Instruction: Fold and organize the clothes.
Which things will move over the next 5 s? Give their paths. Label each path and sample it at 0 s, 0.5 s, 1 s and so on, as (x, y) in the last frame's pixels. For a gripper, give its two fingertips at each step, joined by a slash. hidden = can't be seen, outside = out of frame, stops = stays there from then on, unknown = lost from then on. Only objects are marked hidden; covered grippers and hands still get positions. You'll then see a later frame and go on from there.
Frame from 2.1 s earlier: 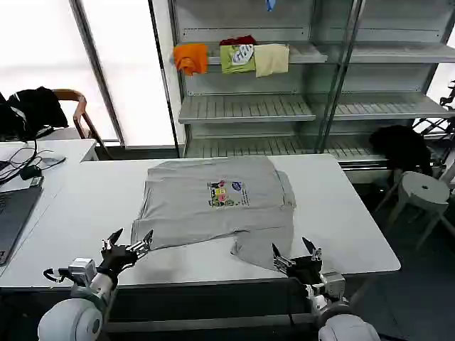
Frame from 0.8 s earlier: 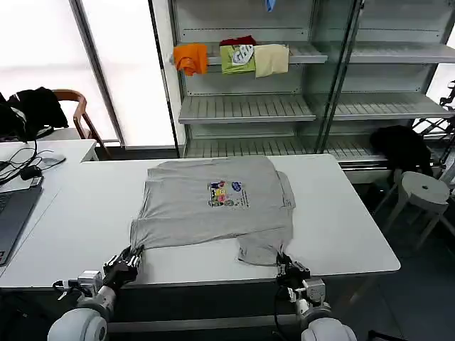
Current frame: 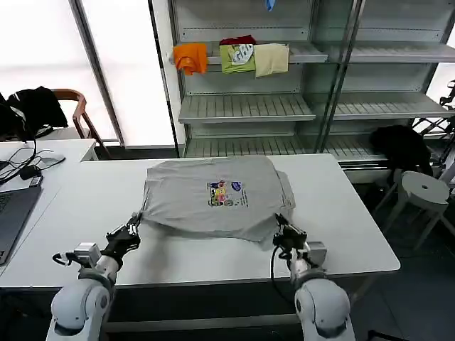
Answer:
gray printed shirt: (219, 198) (216, 189) (216, 187) (216, 187) (216, 187) (216, 187) (216, 187) (216, 188) (217, 190) (219, 193) (215, 207)
robot's left gripper: (141, 213)/(141, 213) (140, 198)/(140, 198) (132, 196)/(152, 194) (132, 193)/(154, 192) (129, 196)/(152, 196) (132, 205)/(154, 205) (133, 209)/(150, 209) (144, 214)/(144, 214) (144, 214)/(144, 214) (139, 216)/(139, 216) (128, 233)/(128, 233)
robot's right gripper: (272, 195)/(272, 195) (270, 171)/(270, 171) (255, 169)/(275, 166) (259, 161)/(280, 158) (258, 177)/(279, 174) (275, 191)/(297, 189) (287, 200)/(287, 200) (285, 202)/(285, 202) (285, 204)/(285, 204) (291, 210)/(291, 210) (286, 228)/(286, 228)

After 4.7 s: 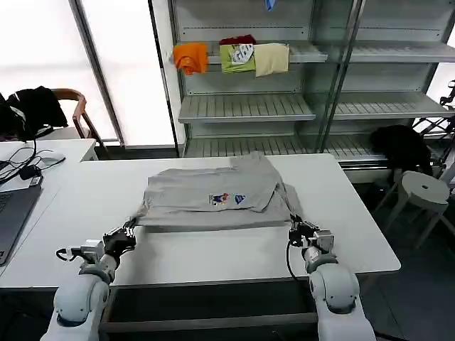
gray printed shirt: (219, 197) (213, 214) (209, 224) (208, 227) (208, 227) (208, 227) (208, 227) (207, 227) (203, 227) (197, 228) (194, 230)
robot's left gripper: (135, 220)/(135, 220) (120, 242)/(120, 242) (100, 259)/(127, 261) (93, 250)/(122, 251) (115, 207)/(140, 208) (128, 188)/(150, 188) (130, 191)/(151, 192) (145, 197)/(145, 197) (143, 195)/(143, 195) (138, 188)/(138, 188) (138, 191)/(138, 191)
robot's right gripper: (292, 215)/(292, 215) (283, 237)/(283, 237) (270, 250)/(296, 243) (273, 228)/(300, 221) (260, 182)/(283, 178) (256, 169)/(275, 166) (253, 175)/(268, 172) (257, 178)/(257, 178) (251, 178)/(251, 178) (240, 175)/(240, 175) (250, 179)/(250, 179)

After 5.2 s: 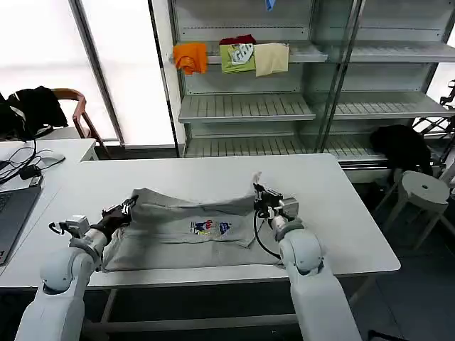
gray printed shirt: (193, 232) (193, 237) (195, 242) (196, 242) (197, 242) (200, 242) (202, 242) (202, 241) (156, 232) (141, 229) (140, 228)
robot's left gripper: (137, 197)/(137, 197) (132, 208)/(132, 208) (130, 218)/(130, 218) (118, 222)/(139, 223) (105, 221)/(128, 221) (110, 232)/(125, 230) (120, 237)/(120, 237) (124, 236)/(124, 236) (87, 207)/(87, 207) (41, 178)/(41, 178) (110, 187)/(110, 187)
robot's right gripper: (257, 185)/(257, 185) (259, 202)/(259, 202) (262, 220)/(262, 220) (257, 232)/(280, 225) (277, 210)/(303, 206) (285, 186)/(311, 185) (289, 184)/(315, 183) (292, 184)/(319, 183) (291, 184)/(317, 183) (282, 192)/(307, 189) (282, 201)/(306, 198)

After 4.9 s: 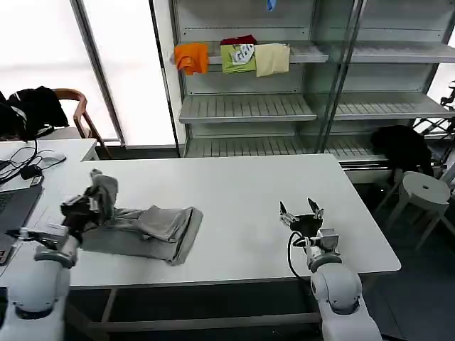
gray printed shirt: (138, 227) (147, 231) (154, 233) (157, 234) (158, 234) (160, 234) (161, 234) (159, 232) (148, 229) (122, 225) (95, 220)
robot's left gripper: (92, 184)/(93, 184) (166, 204)/(166, 204) (181, 215)/(204, 224) (176, 206)/(200, 214) (110, 204)/(135, 207) (104, 222)/(127, 222) (126, 229)/(126, 229) (129, 230)/(130, 230) (116, 219)/(116, 219) (28, 169)/(29, 169) (91, 203)/(92, 203)
robot's right gripper: (281, 200)/(305, 196) (285, 204)/(309, 201) (283, 206)/(307, 203) (286, 206)/(310, 202) (281, 207)/(306, 203) (283, 208)/(308, 204) (284, 208)/(308, 205) (283, 207)/(308, 204) (283, 206)/(308, 202) (281, 208)/(305, 204) (291, 214)/(315, 211)

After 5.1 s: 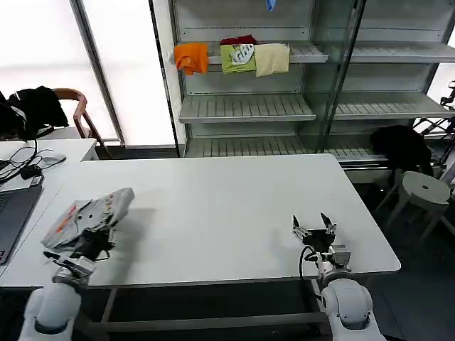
gray printed shirt: (90, 220) (144, 220) (180, 219) (191, 219) (191, 219) (189, 220) (196, 220) (214, 217) (220, 216) stops
robot's left gripper: (111, 212)/(111, 212) (172, 216)/(172, 216) (207, 207)/(229, 217) (224, 199)/(247, 208) (176, 185)/(201, 191) (124, 190)/(149, 192) (113, 192)/(138, 192) (118, 192)/(143, 192) (117, 195)/(142, 195) (110, 200)/(135, 200) (109, 204)/(134, 204)
robot's right gripper: (294, 213)/(318, 210) (292, 209)/(316, 206) (279, 207)/(303, 204) (257, 204)/(279, 202) (223, 197)/(243, 198) (223, 209)/(223, 209) (228, 212)/(228, 212) (239, 205)/(259, 205) (243, 206)/(264, 202) (233, 213)/(255, 204) (245, 226)/(266, 217)

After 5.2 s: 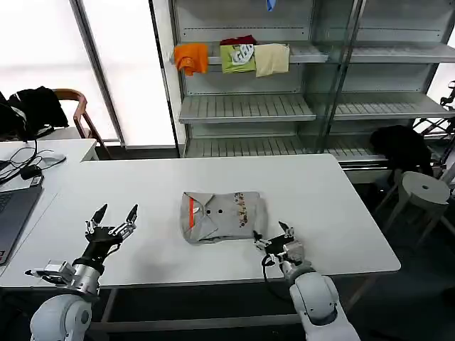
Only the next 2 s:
gray printed shirt: (222, 217) (230, 220) stops
robot's left gripper: (110, 205)/(135, 205) (110, 207)/(135, 207) (112, 202)/(137, 202) (117, 209)/(142, 208) (119, 213)/(143, 210)
robot's right gripper: (252, 229)/(273, 220) (266, 232)/(288, 225) (282, 223)/(307, 217) (308, 220)/(335, 216) (314, 217)/(341, 212)

